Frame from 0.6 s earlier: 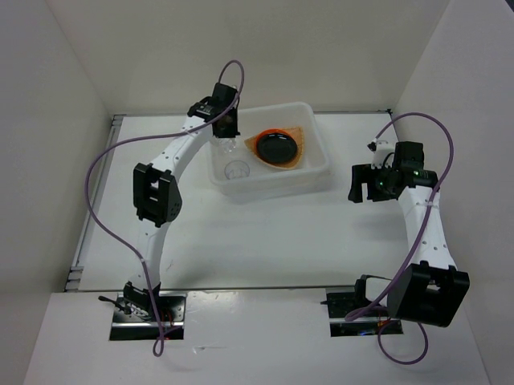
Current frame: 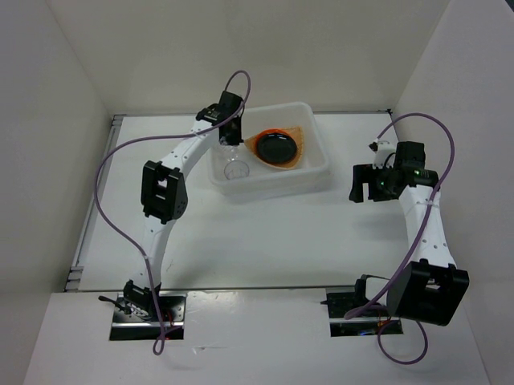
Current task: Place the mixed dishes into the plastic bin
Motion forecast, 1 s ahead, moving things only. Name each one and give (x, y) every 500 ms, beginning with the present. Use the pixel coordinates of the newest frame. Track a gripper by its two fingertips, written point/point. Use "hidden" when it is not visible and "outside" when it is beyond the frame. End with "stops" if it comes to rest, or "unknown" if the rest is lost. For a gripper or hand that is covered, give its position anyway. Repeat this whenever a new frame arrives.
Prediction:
robot's left gripper: (235, 144)/(235, 144) (223, 136)/(240, 135) (143, 127)/(167, 118)

